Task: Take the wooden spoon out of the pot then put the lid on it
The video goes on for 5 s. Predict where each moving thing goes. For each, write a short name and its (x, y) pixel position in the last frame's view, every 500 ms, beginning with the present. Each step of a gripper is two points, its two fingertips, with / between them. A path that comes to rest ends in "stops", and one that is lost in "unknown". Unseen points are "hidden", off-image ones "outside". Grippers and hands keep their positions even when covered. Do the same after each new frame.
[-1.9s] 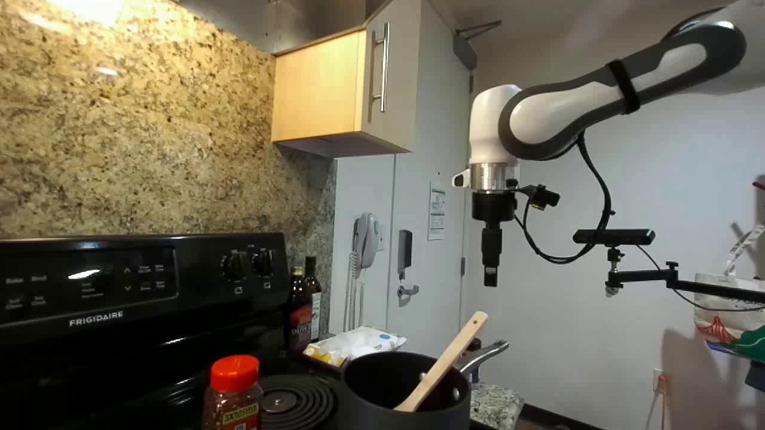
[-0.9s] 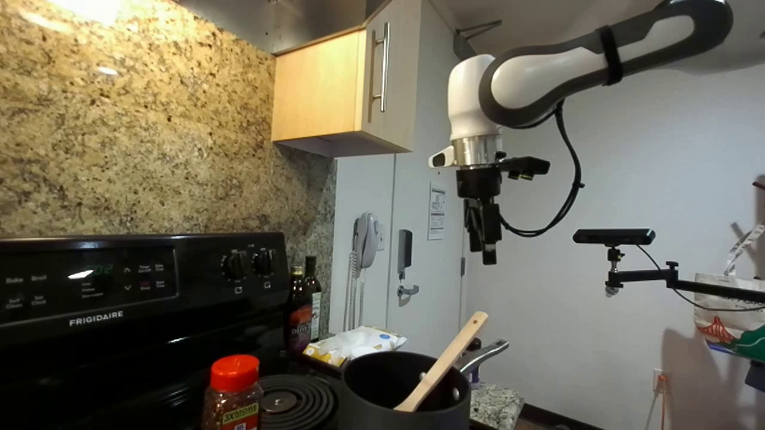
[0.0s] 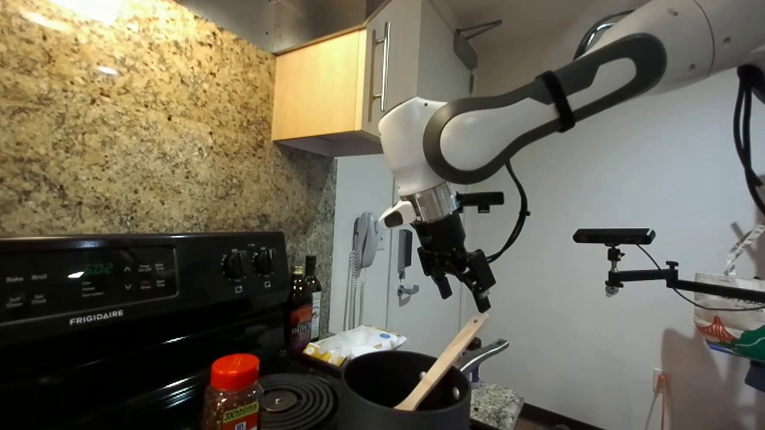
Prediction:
wooden spoon: (430, 379) (430, 379) (430, 379) (425, 378) (420, 377) (420, 377) (420, 377) (420, 377) (412, 374) (407, 357) (401, 336)
gripper: (449, 296)/(483, 309) (470, 322)/(506, 336) (456, 332)/(493, 350) (458, 326)/(486, 340) (464, 329)/(478, 336) (455, 321)/(485, 336) (447, 306)/(483, 326) (444, 307)/(473, 323) (453, 313)/(465, 320) (460, 297)/(471, 303) (467, 273)/(477, 279)

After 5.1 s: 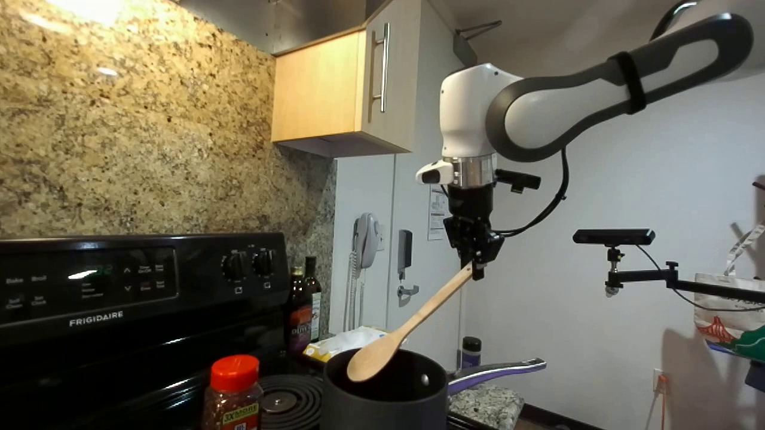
wooden spoon: (400, 333) (387, 296) (350, 285) (312, 315) (287, 350) (246, 349) (206, 349) (249, 356) (217, 336) (209, 358) (206, 380)
gripper: (468, 271)/(477, 277) (465, 254)/(473, 259) (441, 258)/(449, 263) (414, 275)/(425, 280) (390, 281)/(402, 286) (373, 275)/(385, 281) (312, 282)/(325, 286) (327, 291)/(341, 290) (303, 277)/(316, 279) (298, 292)/(311, 294) (296, 309)/(309, 310)

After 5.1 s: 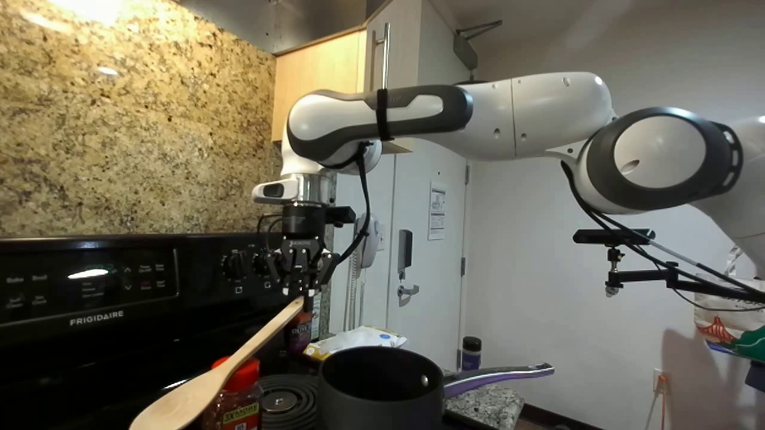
gripper: (295, 311)/(308, 312) (288, 319)/(302, 320) (277, 321)/(306, 323) (274, 298)/(316, 302) (297, 239)/(330, 246) (288, 240)/(315, 249) (294, 237)/(301, 253) (338, 230)/(345, 245) (351, 222)/(365, 240) (356, 236)/(368, 252) (424, 275)/(440, 294)

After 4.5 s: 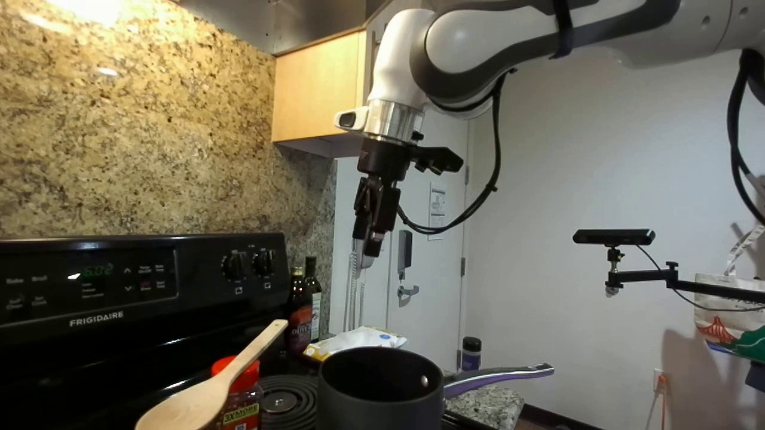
gripper: (359, 238)/(370, 254) (429, 277)/(447, 296) (464, 292)/(500, 311) (462, 307)/(496, 326) (470, 335)/(506, 355) (478, 365)/(519, 388) (463, 368)/(504, 394) (453, 376)/(484, 398) (455, 381)/(470, 392) stops

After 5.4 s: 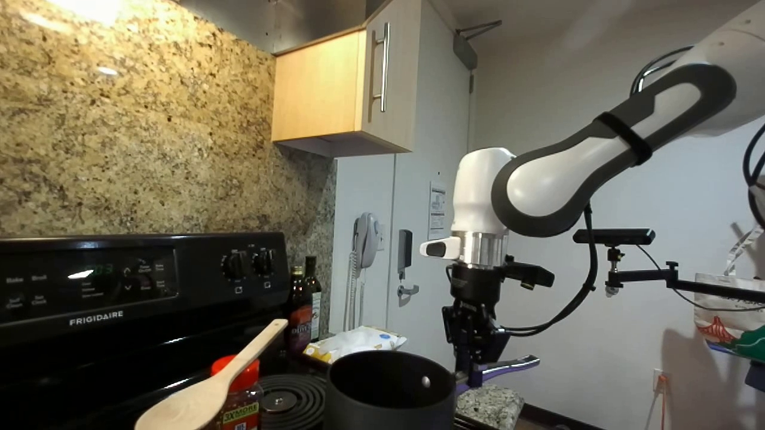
gripper: (463, 377)/(474, 385) (463, 376)/(474, 384) (467, 371)/(477, 379) (468, 371)/(479, 379) (461, 355)/(484, 372) (444, 307)/(479, 332) (436, 314)/(497, 349) (436, 315)/(498, 351) (374, 376)/(456, 425) (324, 421)/outside outside

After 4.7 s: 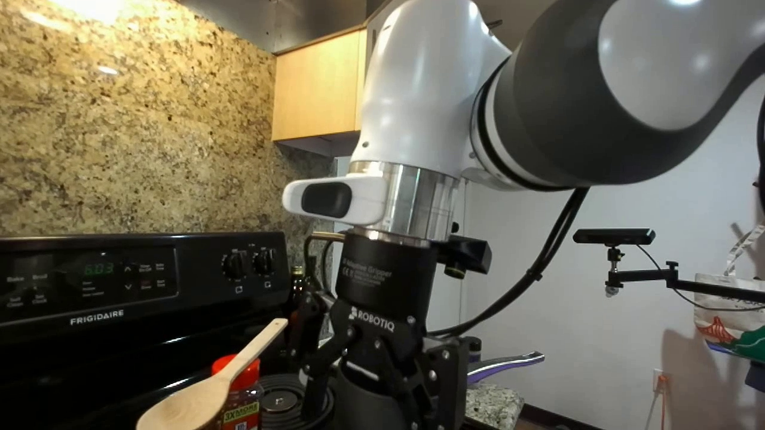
gripper: (315, 418)/outside outside outside outside outside outside outside outside outside outside outside

